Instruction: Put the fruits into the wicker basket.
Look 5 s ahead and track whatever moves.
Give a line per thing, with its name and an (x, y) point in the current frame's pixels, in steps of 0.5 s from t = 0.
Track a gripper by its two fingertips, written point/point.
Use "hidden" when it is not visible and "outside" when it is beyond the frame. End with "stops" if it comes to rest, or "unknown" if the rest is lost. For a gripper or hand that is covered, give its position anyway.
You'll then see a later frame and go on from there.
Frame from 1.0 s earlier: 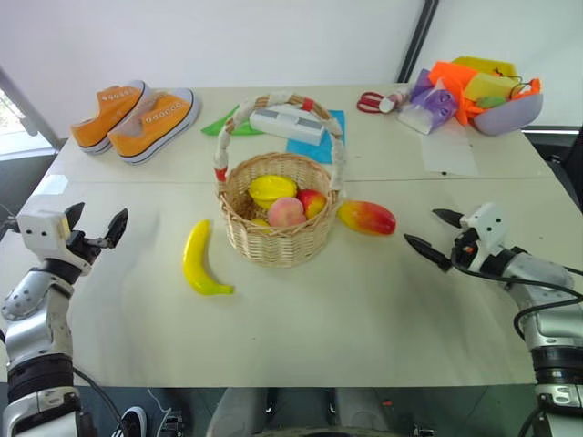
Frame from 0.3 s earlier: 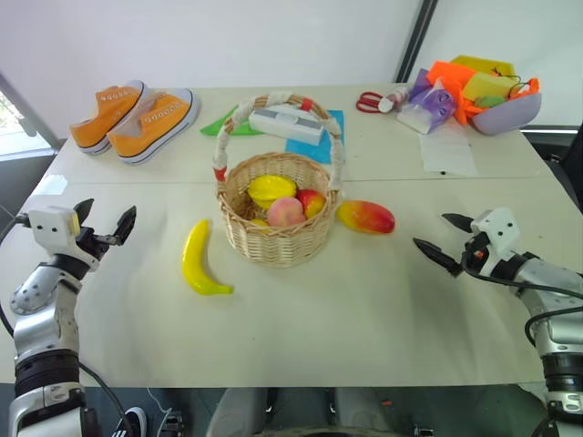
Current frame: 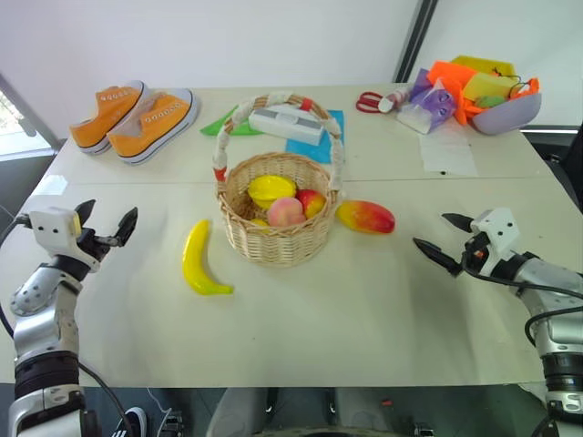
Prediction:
red and yellow mango: (367, 218) (367, 218) (367, 218) (367, 218) (370, 212) (374, 204) (302, 187) (257, 205) stops
yellow banana: (198, 262) (198, 262) (198, 262) (198, 262) (198, 262) (198, 262) (198, 262) (198, 262) (198, 262) (196, 259) (159, 241)
left gripper: (96, 199)/(137, 207) (176, 231)/(199, 261) (232, 245)/(257, 285) (237, 240)/(262, 282) (224, 232)/(250, 270) (208, 218)/(235, 254) (191, 209)/(223, 237) (174, 218)/(209, 237) (174, 238)/(210, 244) (185, 253)/(214, 252) (150, 231)/(172, 231)
right gripper: (442, 215)/(413, 239) (413, 201)/(391, 232) (382, 201)/(363, 231) (373, 203)/(355, 231) (378, 197)/(362, 228) (387, 190)/(372, 224) (310, 171)/(293, 204) (326, 168)/(309, 211) (346, 218)/(343, 275) (346, 215)/(343, 269) (345, 212)/(341, 265)

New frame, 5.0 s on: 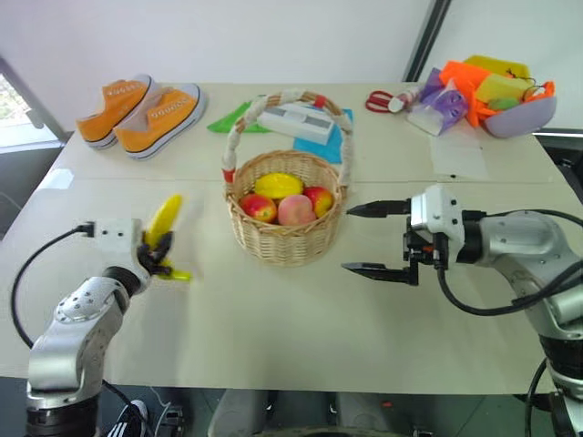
red and yellow mango: (257, 208) (257, 208) (257, 208) (257, 208) (257, 208) (251, 208) (252, 208) (308, 198) (407, 190) (443, 198) (443, 198)
yellow banana: (159, 241) (219, 221) (258, 194) (279, 179) (285, 192) (279, 193) (279, 192) (334, 184) (437, 184) (474, 198) (475, 198)
wicker basket: (285, 198) (287, 198) (289, 198) (290, 198) (288, 200) (282, 201) (283, 200) (342, 191) (448, 188) (483, 200) (484, 201)
left gripper: (150, 231)/(172, 231) (212, 208)/(234, 213) (250, 183)/(271, 187) (267, 164)/(294, 169) (280, 170)/(313, 195) (192, 200)/(220, 238) (164, 202)/(195, 233) (186, 199)/(213, 228) (240, 200)/(261, 232) (273, 209)/(290, 243) (269, 212)/(287, 245)
right gripper: (345, 212)/(341, 265) (352, 202)/(343, 253) (361, 191)/(347, 240) (366, 184)/(350, 231) (368, 179)/(349, 225) (376, 156)/(345, 178) (349, 154)/(323, 170) (413, 159)/(396, 161) (531, 173)/(512, 171) (561, 192)/(545, 183) (549, 188)/(537, 171)

